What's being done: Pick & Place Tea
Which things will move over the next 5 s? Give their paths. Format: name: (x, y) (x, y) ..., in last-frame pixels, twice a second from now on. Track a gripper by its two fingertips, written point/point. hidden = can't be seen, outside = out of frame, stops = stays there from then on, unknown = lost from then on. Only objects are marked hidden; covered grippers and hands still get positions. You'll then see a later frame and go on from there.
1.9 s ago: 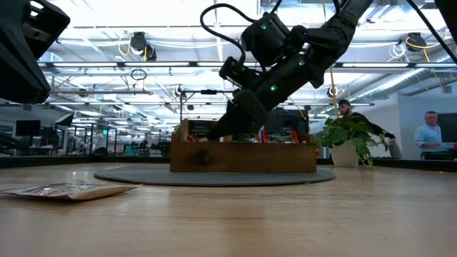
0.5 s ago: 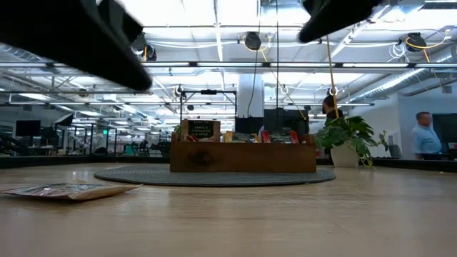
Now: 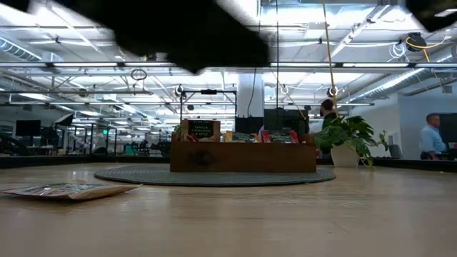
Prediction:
red tea packet: hidden hidden hidden hidden (368, 194) (377, 198) (393, 200) (400, 200) (398, 200) (399, 199) (405, 196)
left gripper: (263, 63)/(266, 54) (287, 89)/(291, 77) (271, 111)/(277, 100) (256, 133)/(262, 124) (240, 156)/(247, 147) (285, 189)/(295, 179) (326, 201)/(336, 192) (329, 187)/(338, 180) (333, 160)/(342, 151) (359, 183)/(367, 176) (362, 190)/(370, 183)
right gripper: (431, 30)/(413, 10) outside outside outside (364, 187)/(351, 140) (371, 184)/(364, 129) (401, 189)/(372, 134) (454, 194)/(377, 135) (449, 190)/(378, 131) (427, 174)/(391, 128) (425, 179)/(400, 141)

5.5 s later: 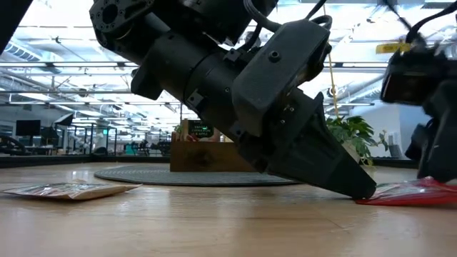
red tea packet: (410, 193) (411, 193) (410, 196) (410, 194) (410, 194) (404, 195) (393, 195) (363, 198) (376, 193) (392, 189) (398, 191)
left gripper: (366, 197)/(373, 189) (366, 197)/(373, 189) (366, 197)/(373, 189) (365, 197)/(373, 189) (365, 197)/(373, 189) (366, 197)/(373, 189) (343, 196)/(351, 188) (300, 167)/(308, 160) (323, 186)/(332, 178) (342, 198)/(350, 190) (347, 198)/(356, 190)
right gripper: (423, 183)/(408, 154) (417, 180)/(404, 159) (407, 171)/(391, 161) (428, 183)/(407, 161) (416, 183)/(403, 160) (428, 178)/(398, 164) (426, 184)/(390, 158) (418, 176)/(391, 147) (408, 176)/(401, 166) (396, 175)/(398, 174) (396, 176)/(378, 162)

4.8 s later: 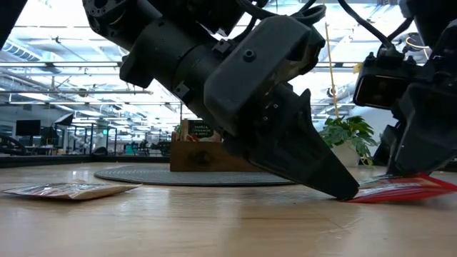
red tea packet: (397, 190) (398, 193) (379, 173) (325, 136) (286, 105) (286, 130) (287, 135) stops
left gripper: (348, 198)/(356, 190) (347, 198)/(356, 189) (312, 200)/(321, 192) (286, 202)/(296, 193) (273, 202)/(282, 193) (273, 201)/(282, 193) (273, 201)/(282, 192) (229, 174)/(237, 166) (118, 109)/(125, 102) (49, 138)/(57, 131) outside
right gripper: (394, 174)/(378, 163) (398, 179)/(377, 161) (381, 152)/(368, 142) (343, 110)/(339, 104) (296, 88)/(298, 84) (292, 119)/(294, 117) (289, 124)/(292, 122) (285, 113)/(287, 105) (280, 79)/(279, 57) (279, 80)/(273, 49) (214, 117)/(225, 69)

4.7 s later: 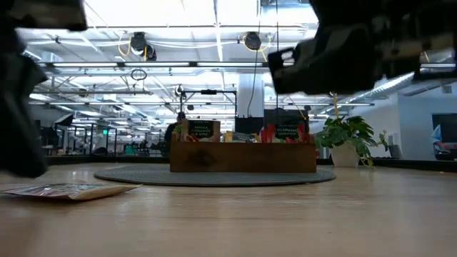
tan tea packet: (71, 191) (71, 191) (77, 190) (88, 189) (78, 187) (70, 186) (77, 187) (91, 187) (116, 186) (132, 181) (139, 173)
left gripper: (31, 176)/(41, 168) outside (11, 196)/(20, 187) (42, 181)/(55, 173) (34, 150)/(45, 145) (21, 165)/(31, 161) (24, 176)/(33, 171) (60, 158)/(52, 159) (118, 144)/(94, 161) (145, 145)/(121, 166) (153, 149)/(133, 160)
right gripper: (280, 90)/(271, 57) (170, 136)/(194, 77) (124, 158)/(137, 154) (124, 186)/(137, 188) (110, 188)/(114, 183) (103, 188)/(107, 183) (111, 188)/(115, 183) (123, 188)/(127, 182) (148, 186)/(151, 179) (161, 185)/(164, 178) (161, 186)/(164, 179)

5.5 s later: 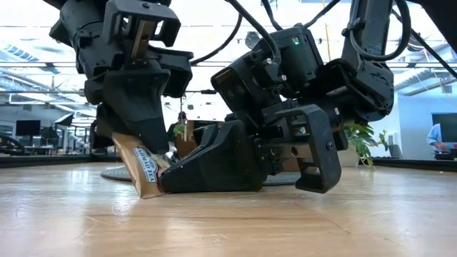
tan tea packet: (145, 165) (151, 164) (184, 99) (190, 86) (197, 73) (203, 63) (206, 68) (209, 72) (212, 77) (219, 88) (232, 108)
left gripper: (161, 152)/(144, 154) (146, 156)/(136, 153) (174, 90)/(179, 84) (180, 79)/(185, 72) (186, 68)/(191, 61) (192, 60)/(196, 53) (195, 65)/(200, 58) (197, 69)/(202, 61) (197, 69)/(203, 61) (177, 66)/(183, 59) (126, 59)/(132, 53)
right gripper: (161, 186)/(164, 179) (227, 188)/(234, 130) (336, 44)/(301, 56) (296, 44)/(288, 57) (256, 43)/(274, 59) (225, 44)/(262, 61) (228, 50)/(261, 65) (231, 56)/(261, 70) (237, 67)/(264, 76) (243, 81)/(263, 84) (249, 99)/(256, 96)

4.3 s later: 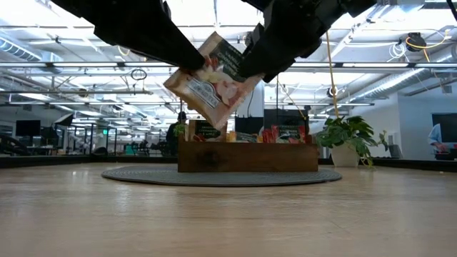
tan tea packet: (214, 80) (226, 100) (226, 94) (216, 99) (212, 118) (202, 122) (201, 122) (202, 128) (198, 136) (203, 136) (202, 138)
left gripper: (197, 69)/(203, 61) (146, 62)/(152, 56) (108, 76)/(114, 68) (99, 93)/(106, 85) (89, 102)/(95, 94) (81, 107)/(87, 99) (79, 108)/(86, 100) (79, 107)/(86, 99) (81, 106)/(87, 98) (93, 109)/(99, 101) (99, 115)/(106, 107)
right gripper: (240, 74)/(266, 79) (247, 91)/(259, 91) (241, 86)/(244, 82) (228, 92)/(232, 88) (219, 109)/(222, 106) (206, 113)/(209, 110) (206, 114)/(210, 111) (211, 124)/(215, 121) (213, 136)/(216, 134) (213, 132)/(217, 130) (209, 133)/(214, 131)

